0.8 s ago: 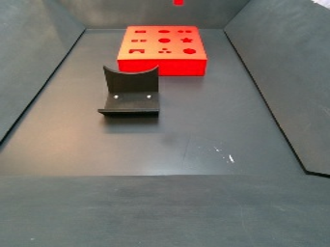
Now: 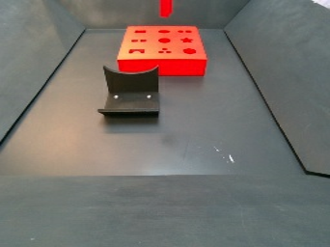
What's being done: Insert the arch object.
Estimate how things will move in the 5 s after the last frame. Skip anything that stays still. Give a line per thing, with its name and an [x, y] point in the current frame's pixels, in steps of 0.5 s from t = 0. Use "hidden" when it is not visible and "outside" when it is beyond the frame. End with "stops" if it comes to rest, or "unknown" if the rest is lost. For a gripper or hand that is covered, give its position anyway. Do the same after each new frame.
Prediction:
red arch peg: [166, 7] [158, 14] [147, 16] [135, 19] [122, 19] [123, 19] [128, 20] [131, 21] [130, 22] [131, 24] [135, 26]

